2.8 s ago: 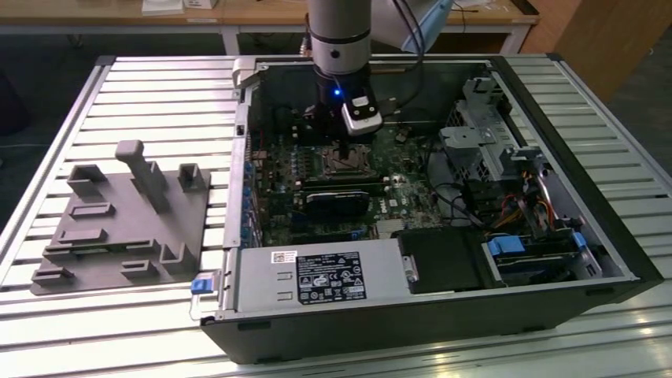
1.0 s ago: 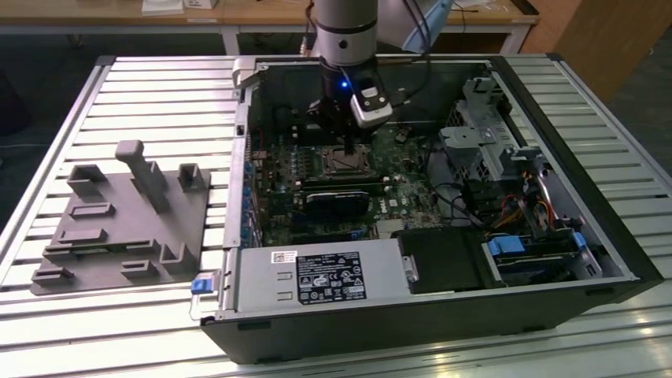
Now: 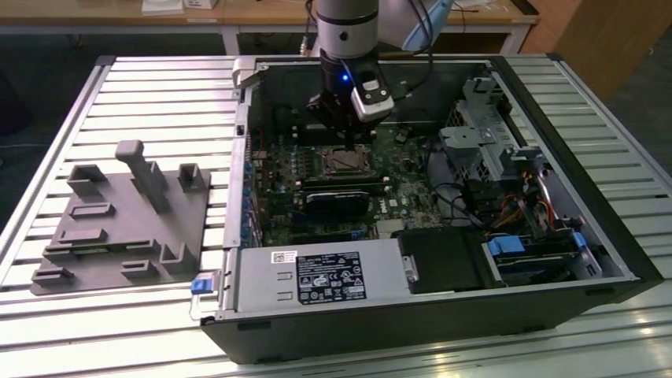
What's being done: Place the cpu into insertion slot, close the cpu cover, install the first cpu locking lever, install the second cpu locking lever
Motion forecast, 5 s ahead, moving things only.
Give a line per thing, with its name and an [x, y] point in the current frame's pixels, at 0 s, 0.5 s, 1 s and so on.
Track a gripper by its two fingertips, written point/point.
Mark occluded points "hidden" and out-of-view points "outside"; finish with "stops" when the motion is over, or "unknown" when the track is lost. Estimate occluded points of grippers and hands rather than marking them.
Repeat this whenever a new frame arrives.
gripper: [351, 154]/[351, 154] [351, 153]/[351, 153] [351, 153]/[351, 153] [352, 155]/[351, 155] [352, 157]/[352, 157] [353, 160]/[353, 160] [354, 163]/[353, 163] [354, 166]/[353, 166] [352, 168]/[351, 168] [349, 171]/[349, 171] [347, 174]/[346, 174]

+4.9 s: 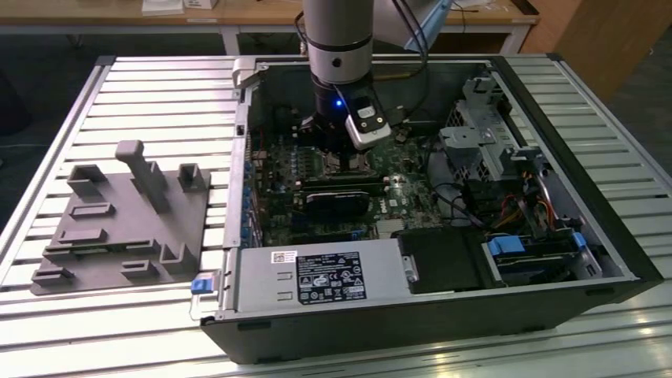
gripper: [347, 174]/[347, 174] [346, 175]/[345, 175] [344, 177]/[344, 177] [343, 177]/[343, 177] [342, 177]/[342, 177] [341, 178]/[340, 178] [338, 178]/[338, 178] [336, 179]/[336, 179] stops

